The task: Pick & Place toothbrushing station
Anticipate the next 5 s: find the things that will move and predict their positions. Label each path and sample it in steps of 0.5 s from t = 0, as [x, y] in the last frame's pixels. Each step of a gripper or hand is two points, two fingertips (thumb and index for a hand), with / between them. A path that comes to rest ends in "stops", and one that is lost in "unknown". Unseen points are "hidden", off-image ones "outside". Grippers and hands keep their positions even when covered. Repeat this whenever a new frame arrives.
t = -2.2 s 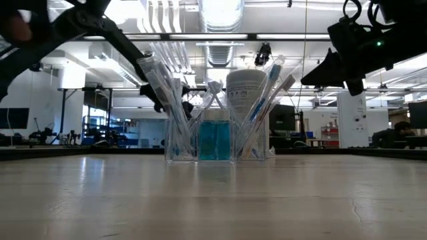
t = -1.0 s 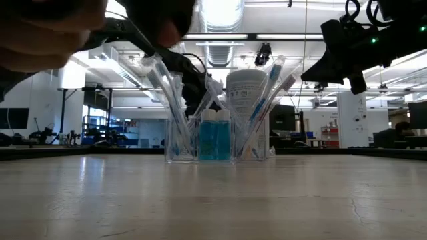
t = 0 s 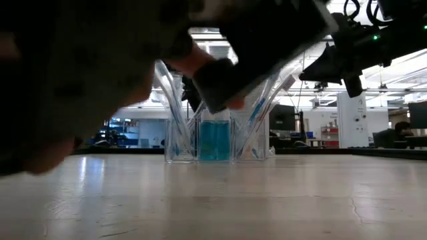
wrapped blue and white toothbrush: [244, 151] [241, 145] [237, 139] [234, 133] [222, 67] hidden hidden hidden hidden hidden [131, 3]
hand on the left: [236, 104]/[143, 93] [212, 70]/[121, 63] [188, 36]/[99, 32] [164, 2]/[77, 2] outside outside outside outside outside outside outside
robot's left gripper: [230, 148]/[219, 155] [224, 157]/[220, 159] [220, 152]/[220, 153] [221, 127]/[221, 127] [213, 73]/[213, 73] [199, 12]/[199, 12] outside [120, 4]/[120, 4] [86, 8]/[86, 8] [100, 16]/[100, 16] [122, 18]/[122, 18]
robot's right gripper: [299, 77]/[299, 78] [299, 77]/[299, 77] [299, 77]/[299, 78] [298, 76]/[299, 77] [298, 76]/[298, 77] [297, 74]/[298, 75] [291, 57]/[291, 58] [286, 53]/[286, 53] [279, 44]/[279, 45] [272, 55]/[272, 56] [263, 11]/[263, 11]

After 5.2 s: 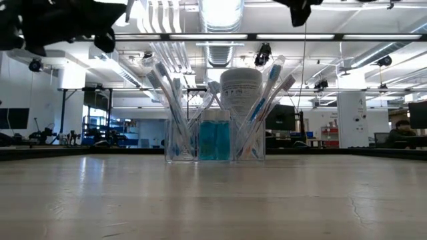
wrapped blue and white toothbrush: [131, 3] [145, 3] [159, 2] [170, 2] [176, 2] [182, 3] [204, 2] [243, 6] [260, 28] [260, 56] [250, 72]
robot's left gripper: [133, 20]/[133, 20] [150, 26]/[150, 26] outside [175, 0]/[175, 0] [179, 1]/[179, 1] [176, 1]/[176, 1] outside outside outside outside outside
robot's right gripper: outside [235, 34]/[235, 34] [217, 4]/[221, 12] outside outside outside outside outside [256, 21]/[256, 22] [249, 54]/[249, 55] [237, 67]/[237, 67]

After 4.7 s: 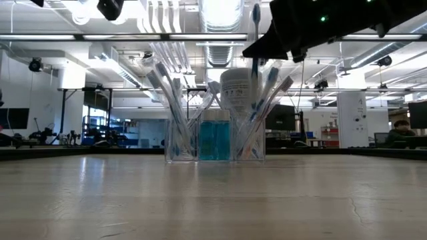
wrapped blue and white toothbrush: [255, 59] [246, 81] [244, 102] [243, 105] [252, 103] [258, 99] [261, 100] [261, 100] [262, 100] [269, 102] [278, 105]
robot's right gripper: [245, 55]/[245, 55] [236, 73]/[236, 73] [234, 94]/[235, 95] [231, 102]/[232, 103] [226, 77]/[233, 83] [233, 20]/[238, 27] [321, 3]/[321, 3] [329, 65]/[329, 65] [284, 84]/[283, 84] [261, 82]/[261, 82] [272, 29]/[272, 29]

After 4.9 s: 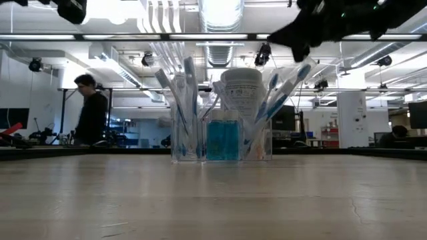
robot's left gripper: outside outside outside outside outside [96, 13]/[96, 13] [101, 58]/[101, 58] [104, 62]/[104, 62] stops
robot's right gripper: [266, 40]/[266, 40] [283, 3]/[283, 3] outside outside [339, 15]/[339, 15] [331, 42]/[331, 42] [330, 65]/[330, 65] [330, 62]/[330, 62] [330, 65]/[330, 65] stops

